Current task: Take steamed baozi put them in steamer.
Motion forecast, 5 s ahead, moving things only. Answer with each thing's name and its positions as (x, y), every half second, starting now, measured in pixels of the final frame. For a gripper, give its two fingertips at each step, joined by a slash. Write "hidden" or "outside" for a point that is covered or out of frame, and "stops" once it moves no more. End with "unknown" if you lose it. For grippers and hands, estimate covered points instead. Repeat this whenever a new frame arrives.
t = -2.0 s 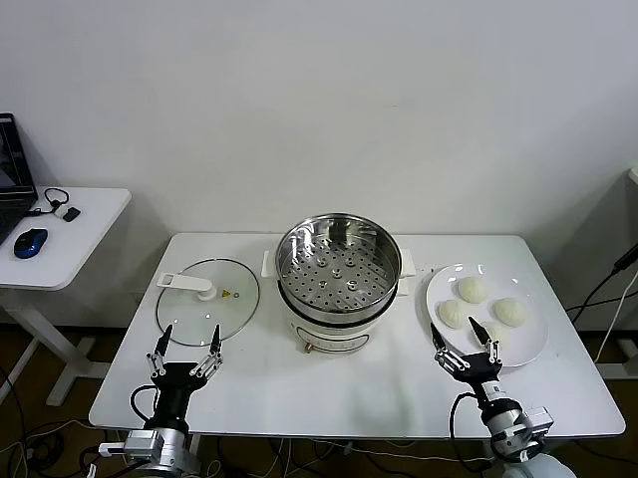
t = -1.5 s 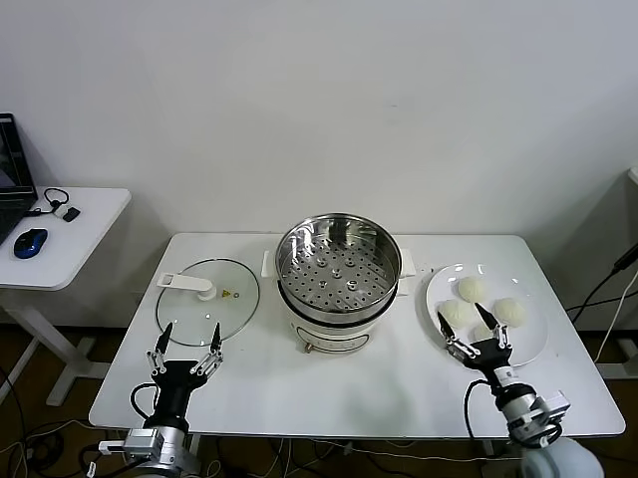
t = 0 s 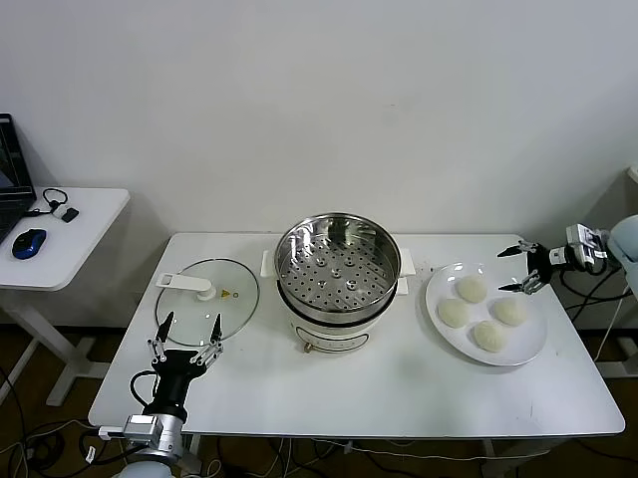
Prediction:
white baozi: (472, 289) (472, 289) (472, 289) (472, 289) (472, 289) (471, 288) (472, 284) (450, 261) (423, 235) (396, 217) (371, 227)
left gripper: (172, 311)/(219, 313) (170, 312)/(217, 314) (168, 312)/(215, 314) (168, 312)/(216, 314) (168, 313)/(215, 315) (167, 313)/(214, 315) (164, 315)/(211, 316) (163, 313)/(210, 314) (161, 311)/(209, 312) (159, 309)/(208, 309) (157, 307)/(206, 307)
right gripper: (497, 256)/(498, 289) (484, 257)/(493, 287) (472, 271)/(483, 300) (466, 274)/(478, 302) (464, 274)/(474, 302) (465, 275)/(474, 301) (466, 271)/(475, 297) (442, 249)/(455, 273) (412, 224)/(430, 248) (383, 208)/(405, 228) (357, 220)/(383, 234)

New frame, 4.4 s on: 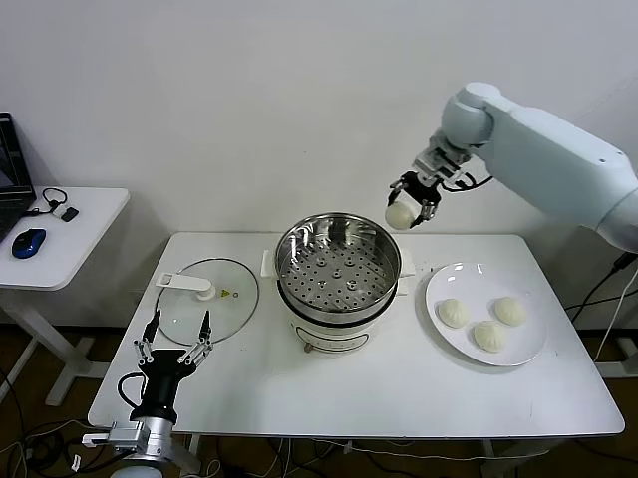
white baozi: (401, 215) (376, 225) (351, 236) (335, 243) stops
right gripper: (388, 205)/(410, 227) (362, 217)/(387, 233) (336, 230)/(365, 239) (320, 237)/(352, 243) (318, 231)/(359, 244) (330, 221)/(366, 237) (384, 208)/(412, 232) (447, 231)/(466, 261) (451, 268)/(466, 299) (452, 292)/(465, 322) (449, 296)/(461, 324)

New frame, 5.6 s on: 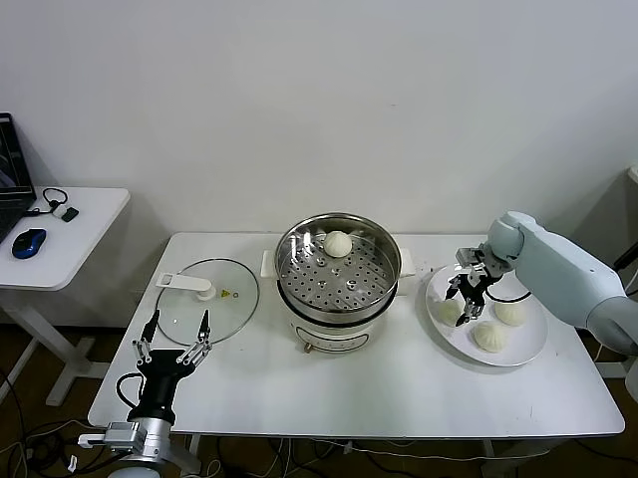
white baozi: (451, 313) (451, 307) (452, 264) (402, 256) (353, 247) (309, 250) (302, 262) (302, 266) (305, 269) stops
right gripper: (446, 300)/(456, 326) (449, 294)/(459, 320) (448, 250)/(459, 278) (398, 242)/(409, 270) (347, 235)/(360, 261) (303, 237)/(315, 263) (297, 248)/(307, 274) (297, 252)/(307, 278) (299, 254)/(313, 280) (309, 240)/(323, 268) (361, 222)/(377, 252)

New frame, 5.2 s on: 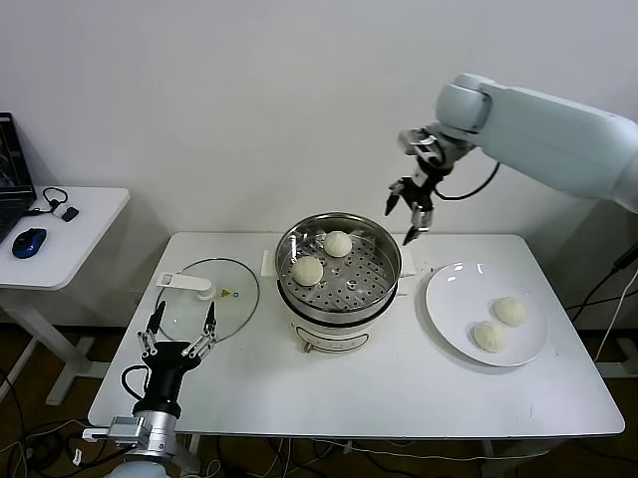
white baozi: (489, 336) (489, 336) (489, 336) (489, 336) (489, 336) (489, 336) (487, 329) (484, 322) (452, 278) (419, 235) (377, 257)
right gripper: (386, 215)/(404, 245) (450, 239)/(467, 270) (481, 277)/(500, 309) (488, 305)/(507, 336) (481, 318)/(501, 349) (479, 320)/(499, 351) (477, 316)/(496, 345) (475, 310)/(492, 337) (439, 267)/(463, 291) (404, 225)/(434, 246) (361, 249)/(393, 262)

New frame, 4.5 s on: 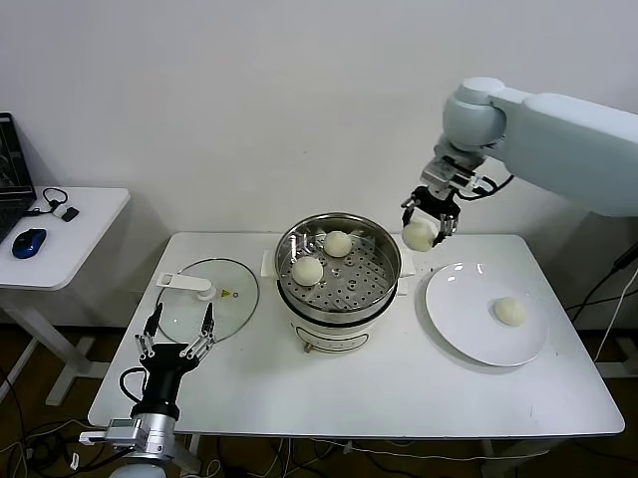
white baozi: (419, 235) (377, 257) (342, 278) (337, 291) stops
right gripper: (404, 225)/(434, 246) (361, 249)/(393, 262) (326, 272)/(360, 278) (320, 287)/(354, 291) (315, 291)/(355, 297) (318, 276)/(360, 286) (364, 247)/(399, 264) (421, 214)/(447, 240) (476, 237)/(496, 266) (508, 268)/(526, 298) (512, 285)/(529, 315)

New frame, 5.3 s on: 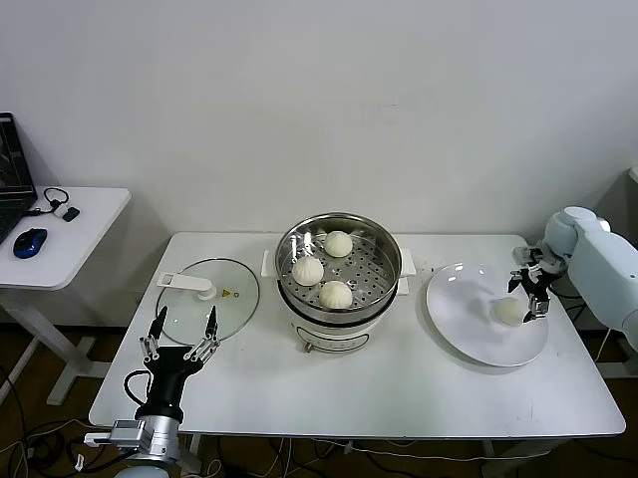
white baozi: (510, 311) (510, 311) (509, 311) (497, 284) (465, 249) (415, 230) (378, 242) (366, 259) (367, 265) stops
right gripper: (508, 292)/(523, 322) (503, 297)/(517, 328) (505, 298)/(515, 325) (492, 272)/(502, 298) (460, 236)/(469, 263) (412, 215)/(420, 243) (376, 227)/(384, 256) (363, 244)/(372, 273) (363, 250)/(372, 278) (363, 247)/(373, 276) (362, 243)/(374, 272)

